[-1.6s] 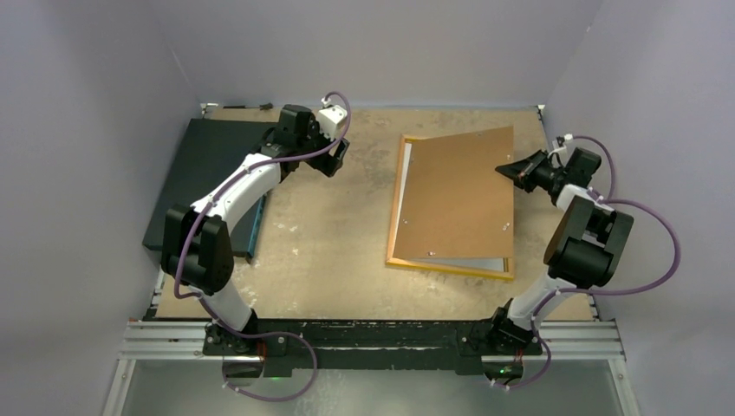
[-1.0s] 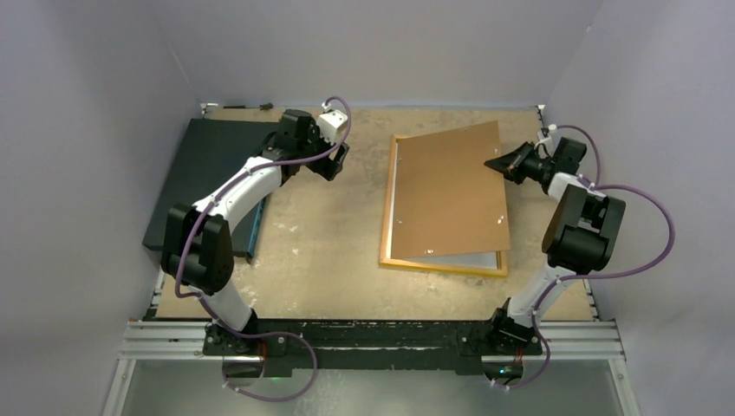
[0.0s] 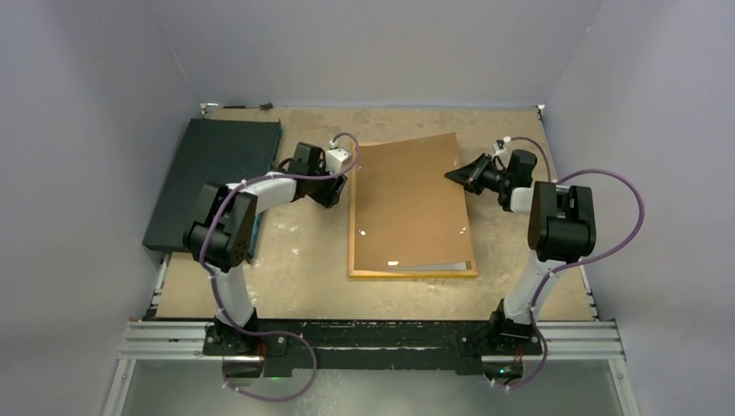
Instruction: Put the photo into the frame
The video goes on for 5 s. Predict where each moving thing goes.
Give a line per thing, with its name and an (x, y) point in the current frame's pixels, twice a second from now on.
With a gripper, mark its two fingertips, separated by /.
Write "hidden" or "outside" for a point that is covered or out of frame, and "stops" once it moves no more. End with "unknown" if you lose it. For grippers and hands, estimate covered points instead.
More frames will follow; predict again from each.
brown backing board: (410, 202) (408, 205) (407, 206) (404, 207) (402, 205) (402, 205) (401, 207) (399, 208) (398, 212) stops
robot's left gripper: (326, 192)/(338, 201) (334, 186)/(345, 193) (334, 186)/(345, 193) (331, 188)/(342, 195) (330, 185)/(341, 192) (328, 184)/(339, 191) (328, 184)/(339, 191) (329, 183)/(339, 189) (330, 184)/(339, 189) (322, 184)/(331, 188) (304, 147)/(322, 155)
robot's right gripper: (445, 175)/(446, 176) (440, 174)/(441, 175) (424, 175)/(442, 185) (418, 182)/(444, 188) (418, 178)/(444, 183) (423, 179)/(449, 184) (423, 181)/(449, 185) (417, 180)/(445, 183) (420, 179)/(449, 180) (390, 167)/(419, 165) (392, 140)/(418, 146)

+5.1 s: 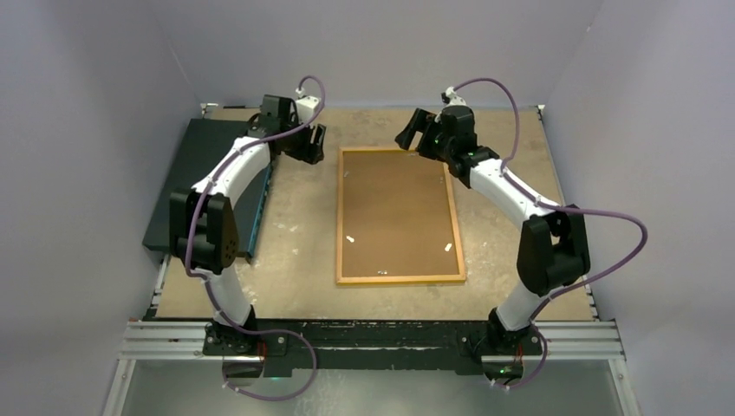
robot's left gripper: (307, 151)/(323, 158) (335, 191)/(337, 191) stops
robot's right gripper: (396, 139)/(420, 147) (359, 173)/(373, 178) (346, 170)/(357, 175) (338, 174)/(349, 179) stops

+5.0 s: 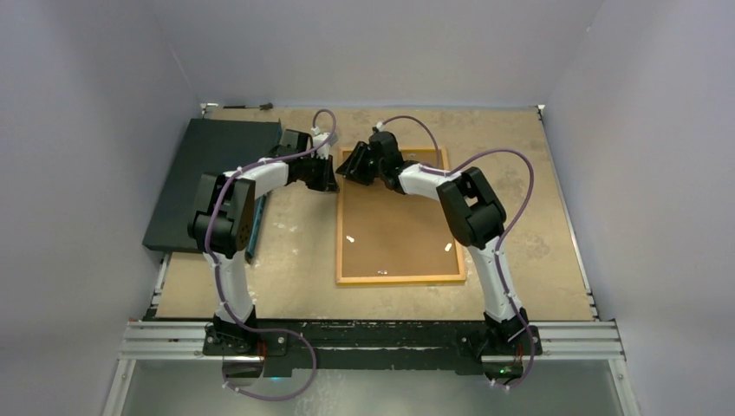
robot's left gripper: (339, 190)/(339, 190) (339, 190)/(339, 190) (339, 190)/(339, 190) (339, 190)/(339, 190) (338, 190)/(339, 190) (338, 190)/(339, 190) (338, 190)/(339, 190) (338, 190)/(338, 190) (334, 184)/(336, 184) (334, 216)/(337, 216) (338, 220)/(339, 220)
robot's right gripper: (339, 171)/(347, 176) (338, 170)/(346, 174) (341, 168)/(350, 173) (356, 156)/(366, 162) (337, 169)/(347, 175) (337, 170)/(346, 175) (335, 170)/(343, 175) (333, 170)/(343, 176) (342, 179)/(358, 182) (344, 223)/(358, 219) (340, 233)/(352, 228)

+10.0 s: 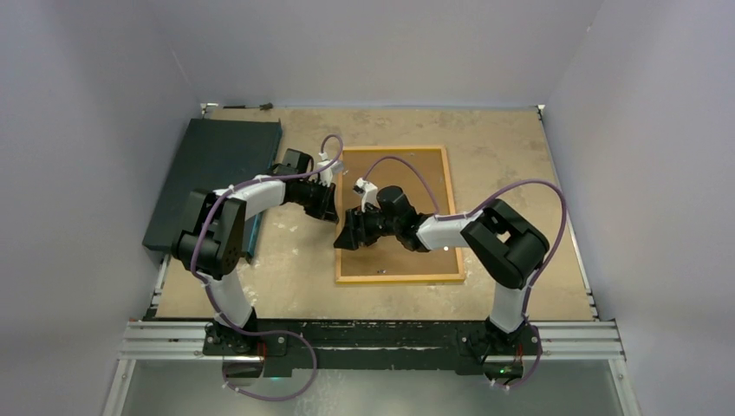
robot's left gripper: (338, 220)/(339, 220) (338, 220)/(339, 220) (338, 220)/(339, 220) (338, 220)/(339, 220) (338, 220)/(339, 220) (338, 220)/(339, 220) (339, 211)/(340, 211) (339, 215)/(340, 215) (343, 220)/(344, 220) (347, 199)/(347, 199) (341, 185)/(348, 192)
robot's right gripper: (335, 244)/(347, 238) (332, 242)/(344, 237) (332, 243)/(344, 237) (335, 248)/(348, 241) (330, 247)/(342, 239) (328, 245)/(340, 237) (328, 238)/(344, 226) (361, 251)/(378, 241) (367, 261)/(383, 252) (365, 249)/(380, 241) (368, 220)/(386, 214)

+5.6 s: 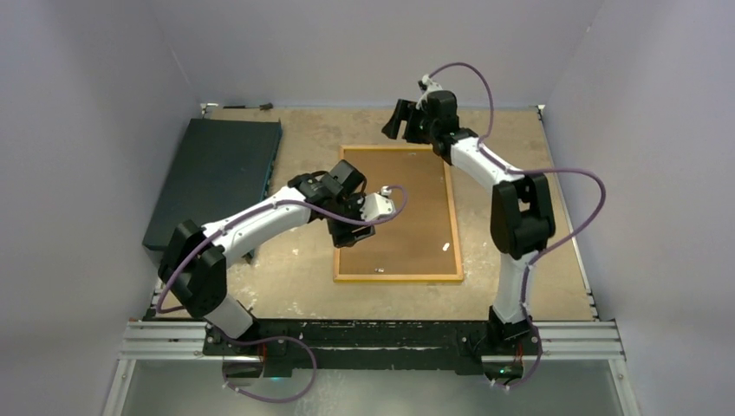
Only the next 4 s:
wooden picture frame: (396, 213) (396, 212) (395, 212) (393, 218) (388, 225) (388, 225) (388, 225) (388, 225) (394, 217)
brown backing board: (396, 213) (396, 212) (395, 212) (393, 218) (388, 225) (388, 225) (388, 225) (388, 225) (394, 217)
robot's left gripper: (349, 228)/(352, 247) (357, 271)/(352, 293) (345, 250)/(342, 271) (315, 215)/(319, 234) (302, 203)/(306, 223) (313, 243)/(310, 264) (320, 235)/(317, 256) (323, 247)/(317, 270) (326, 234)/(320, 255)
robot's right gripper: (383, 131)/(405, 134) (381, 128)/(403, 129) (390, 138)/(412, 140) (411, 156)/(433, 159) (424, 164)/(448, 171) (420, 158)/(447, 166) stops

